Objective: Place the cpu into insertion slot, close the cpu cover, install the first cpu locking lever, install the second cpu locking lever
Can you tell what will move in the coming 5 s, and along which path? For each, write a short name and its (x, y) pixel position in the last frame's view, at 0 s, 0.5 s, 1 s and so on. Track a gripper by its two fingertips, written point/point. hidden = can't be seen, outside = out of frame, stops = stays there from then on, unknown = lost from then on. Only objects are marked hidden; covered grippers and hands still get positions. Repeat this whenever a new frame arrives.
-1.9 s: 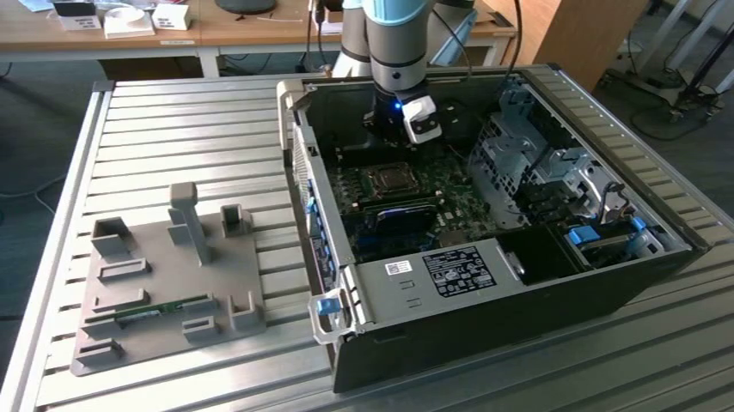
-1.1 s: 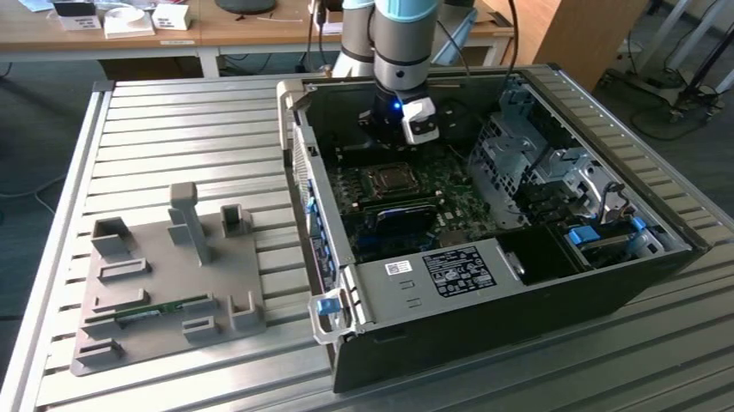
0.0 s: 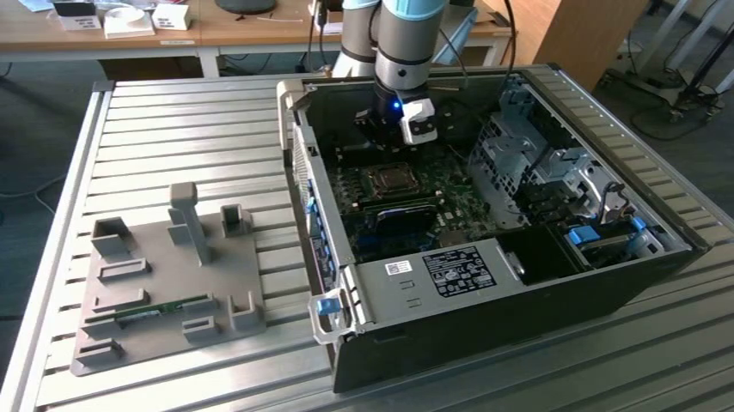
gripper: (390, 156)/(389, 156) (389, 157)/(389, 157) (390, 161)/(390, 161) (392, 165)/(391, 165) (392, 166)/(392, 166) (392, 166)/(392, 166) (393, 168)/(393, 168) stops

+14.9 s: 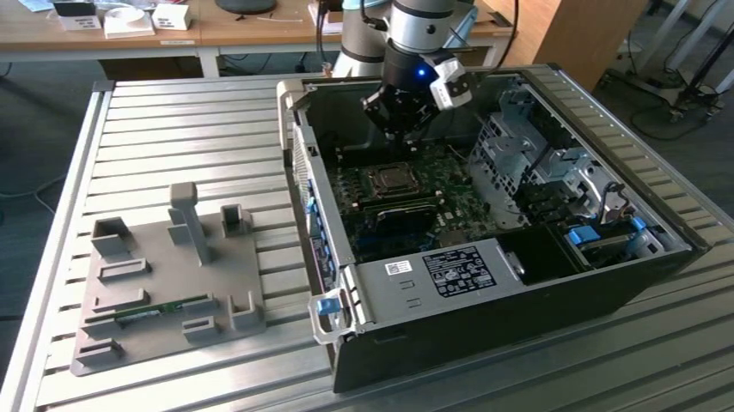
gripper: (397, 149)/(397, 149) (398, 150)/(398, 150) (400, 154)/(399, 154) (401, 156)/(401, 156) (402, 159)/(402, 159) (403, 161)/(403, 161) (405, 163)/(404, 163) (405, 163)/(404, 163) (405, 166)/(404, 166) stops

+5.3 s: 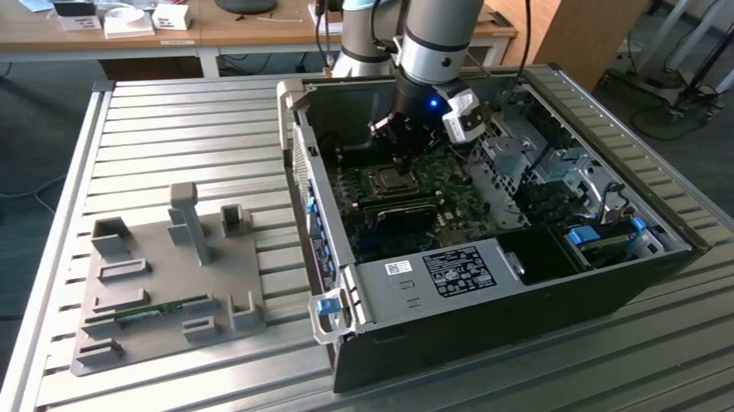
gripper: (404, 170)/(404, 170) (402, 172)/(402, 172) (401, 173)/(400, 173) (399, 175)/(399, 175) (398, 177)/(398, 177) (397, 179)/(397, 179) stops

